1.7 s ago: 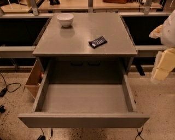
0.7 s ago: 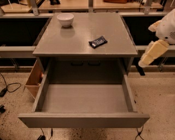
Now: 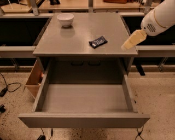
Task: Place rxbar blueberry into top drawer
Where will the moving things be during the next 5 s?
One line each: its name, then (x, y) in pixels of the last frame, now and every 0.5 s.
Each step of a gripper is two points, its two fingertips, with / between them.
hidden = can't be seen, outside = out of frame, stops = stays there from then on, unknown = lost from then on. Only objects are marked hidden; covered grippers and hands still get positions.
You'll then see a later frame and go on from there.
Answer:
dark blue rxbar snack bar: (98, 42) (98, 42) (98, 42) (98, 42) (98, 42) (98, 42) (98, 42) (99, 41) (99, 40) (99, 40) (107, 37)
robot gripper: (123, 48)/(143, 23) (121, 46)/(141, 24) (114, 45)/(134, 25) (105, 46)/(123, 27) (96, 47)/(111, 30) (93, 48)/(108, 32) (93, 47)/(106, 33) (92, 46)/(104, 33) (93, 45)/(103, 34) (93, 44)/(102, 35) (97, 40)/(103, 33)

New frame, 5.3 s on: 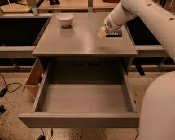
robot gripper: (100, 36)/(105, 30) (100, 36)/(105, 29) (99, 37)/(104, 30) (96, 37)/(105, 24) (96, 38)/(108, 21) (98, 37)/(111, 21) (101, 35)/(114, 21) (100, 35)/(115, 22) (100, 35)/(115, 24) (102, 36)/(117, 25) (105, 37)/(119, 27)

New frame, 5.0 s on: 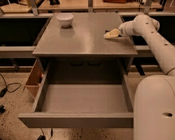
dark blue rxbar snack bar: (114, 33) (114, 33) (114, 33) (114, 33) (114, 33) (114, 33) (114, 33) (114, 33) (114, 33) (112, 34) (110, 34)
robot gripper: (105, 37)/(119, 27) (105, 37)/(120, 28) (105, 37)/(120, 28) (105, 37)/(120, 28) (105, 34)/(119, 24) (105, 31)/(119, 21) (105, 30)/(119, 20) (102, 34)/(116, 23) (100, 38)/(114, 27) (101, 38)/(113, 29) (102, 37)/(110, 31)

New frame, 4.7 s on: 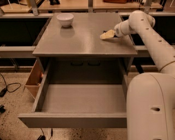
dark blue rxbar snack bar: (111, 34) (110, 34) (109, 34) (109, 34) (107, 33) (105, 31) (104, 27) (105, 26) (106, 34) (106, 48) (102, 66)
robot gripper: (101, 37)/(113, 30) (102, 37)/(109, 32) (103, 36)/(107, 32) (103, 36)/(107, 32) (103, 35)/(106, 31) (102, 32)/(105, 28) (101, 28)/(103, 24) (102, 28)/(105, 24) (104, 36)/(107, 32) (103, 50)/(107, 45) (99, 68)/(104, 62)

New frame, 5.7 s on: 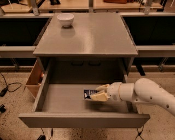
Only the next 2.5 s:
dark blue rxbar snack bar: (93, 95) (92, 97) (94, 95) (95, 100) (96, 101) (96, 101)
robot gripper: (91, 97)/(96, 89) (90, 99)/(95, 91) (91, 97)/(97, 90) (89, 102)/(102, 86) (90, 103)/(105, 81) (94, 92)/(107, 67)

